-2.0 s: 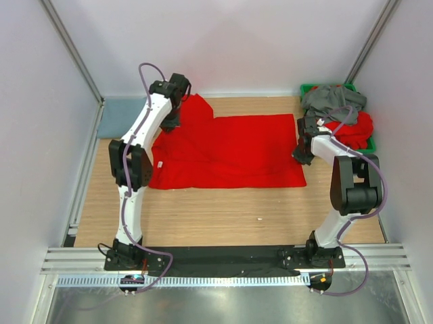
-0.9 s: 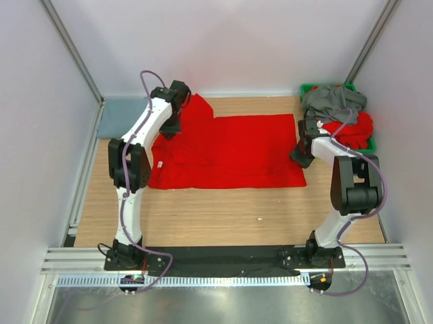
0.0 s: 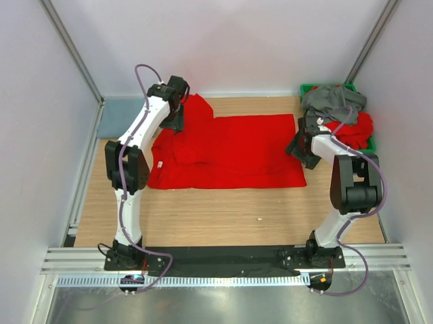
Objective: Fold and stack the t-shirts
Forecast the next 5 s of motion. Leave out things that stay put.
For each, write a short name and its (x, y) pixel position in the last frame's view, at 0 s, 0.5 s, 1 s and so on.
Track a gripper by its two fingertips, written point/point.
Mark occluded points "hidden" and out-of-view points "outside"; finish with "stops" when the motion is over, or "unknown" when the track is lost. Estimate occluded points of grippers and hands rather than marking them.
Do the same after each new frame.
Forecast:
red t-shirt: (224, 149) (224, 149) (224, 149) (224, 149) (224, 149) (224, 150) (225, 158) stops
robot's left gripper: (155, 132)/(174, 133) (145, 171)/(163, 165) (144, 188)/(159, 178) (148, 187)/(154, 182) (153, 184)/(153, 184) (153, 184)/(153, 184) (145, 191)/(148, 188) (133, 175)/(153, 163) (138, 184)/(159, 175) (136, 182)/(156, 174) (134, 182)/(154, 173)
robot's right gripper: (291, 155)/(307, 166) (288, 146)/(307, 158) (282, 167)/(302, 177) (290, 171)/(308, 181) (295, 181)/(308, 189) (303, 183)/(303, 184) (308, 190)/(308, 191) (303, 173)/(319, 187) (195, 157)/(213, 154) (175, 170)/(191, 163) (176, 168)/(189, 163)

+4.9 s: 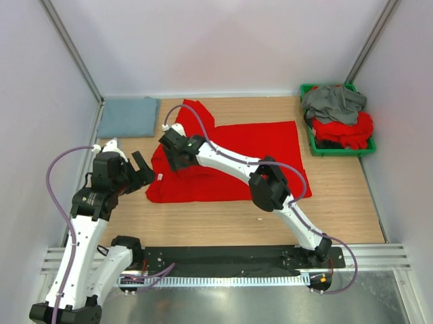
red t-shirt: (225, 159) (225, 159) (225, 159) (225, 159) (225, 159) (225, 159) (225, 159) (225, 159) (225, 160) (227, 166) (228, 168)
robot's left gripper: (134, 182)/(154, 173) (134, 182)/(154, 173) (134, 182)/(153, 173) (134, 182)/(153, 173) (134, 182)/(153, 173) (133, 183)/(152, 174) (147, 205)/(162, 194) (149, 202)/(161, 192) (155, 194)/(155, 194) (154, 196)/(155, 196) (145, 172)/(163, 158)
robot's right gripper: (176, 168)/(189, 162) (177, 173)/(188, 168) (183, 172)/(184, 172) (187, 166)/(187, 166) (202, 150)/(203, 150) (205, 143)/(223, 136) (278, 152)/(299, 161) (293, 187)/(311, 201) (301, 185)/(302, 186) (306, 193)/(307, 194) (305, 174)/(321, 193)

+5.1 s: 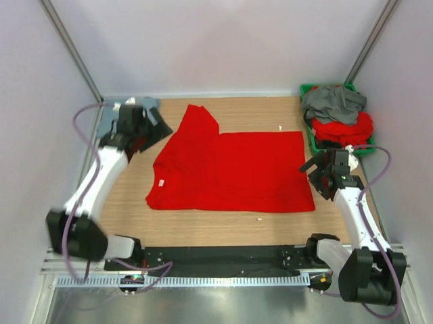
robot's left gripper: (154, 142)/(171, 131) (179, 109)/(190, 100) (190, 108)/(197, 102) (197, 109)/(197, 109) (191, 109)/(191, 109) (187, 124)/(187, 124) (183, 134)/(183, 134) (182, 135)/(182, 135) stops
robot's right gripper: (301, 170)/(317, 188) (292, 164)/(310, 178) (292, 166)/(310, 179) (292, 167)/(310, 180) (293, 151)/(312, 164) (289, 120)/(306, 130) (282, 129)/(297, 134) (285, 130)/(297, 134) (289, 132)/(289, 132) (287, 130)/(300, 135) (287, 128)/(300, 133)

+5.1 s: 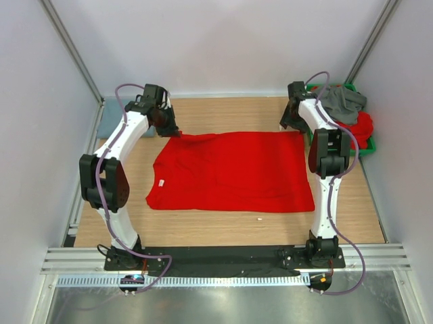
red t-shirt: (231, 172) (231, 172) (231, 172) (231, 174) (231, 180) (231, 182) (231, 184) (231, 184) (232, 184) (233, 177) (230, 171)
robot's left gripper: (180, 136)/(180, 136) (180, 136)/(180, 136) (178, 135)/(178, 135) (173, 133)/(173, 133) (169, 147)/(169, 147) (166, 163)/(166, 163) (164, 172)/(164, 172) (155, 177)/(169, 175) (164, 186)/(178, 183) (175, 180)/(186, 177) (212, 126)/(229, 120)
robot's right gripper: (286, 128)/(299, 133) (289, 132)/(293, 133) (291, 134)/(291, 134) (296, 136)/(297, 136) (300, 152)/(300, 152) (303, 159)/(303, 160) (305, 174)/(305, 174) (303, 171)/(319, 176) (285, 163)/(299, 167) (278, 175)/(291, 180) (219, 207)/(236, 209)

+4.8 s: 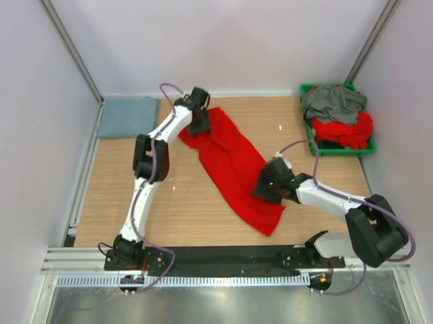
red t-shirt: (233, 168) (226, 175) (223, 178) (223, 178) (223, 178) (223, 178) (223, 178) (223, 178) (224, 177) (224, 163) (225, 153)
robot's left gripper: (198, 136)/(208, 134) (212, 112)/(231, 107) (172, 163)/(193, 160) (157, 186)/(177, 185) (163, 195)/(181, 192) (177, 230)/(192, 225) (187, 240)/(201, 236) (196, 239)/(196, 239) (195, 234)/(195, 234) (199, 191)/(199, 191) (201, 159)/(201, 159)
robot's right gripper: (251, 195)/(264, 199) (227, 177)/(246, 180) (229, 131)/(242, 134) (217, 126)/(226, 128) (233, 143)/(249, 145) (250, 223)/(266, 224) (251, 240)/(262, 241) (255, 240)/(255, 240) (256, 237)/(257, 237) (254, 186)/(255, 186) (256, 156)/(257, 156)

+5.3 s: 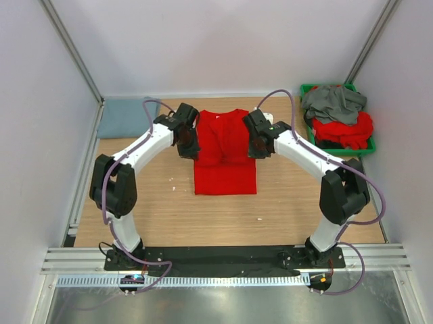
red t-shirt: (225, 153) (225, 152) (225, 152) (225, 152) (225, 152) (226, 155) (227, 169) (226, 174) (225, 164) (227, 157) (227, 157)
robot's left gripper: (197, 159)/(197, 159) (192, 146)/(207, 141) (178, 153)/(194, 148) (187, 196)/(201, 190) (195, 192)/(200, 190) (199, 192)/(199, 192) (207, 212)/(207, 212) (196, 197)/(196, 197) (189, 163)/(189, 163) (188, 131)/(202, 125) (181, 140)/(195, 133)
robot's right gripper: (255, 157)/(255, 157) (242, 139)/(258, 141) (254, 149)/(274, 153) (250, 189)/(266, 195) (248, 186)/(259, 190) (252, 190)/(253, 191) (261, 202)/(262, 203) (266, 193)/(266, 194) (255, 163)/(255, 163) (245, 118)/(262, 125) (254, 138)/(272, 145)

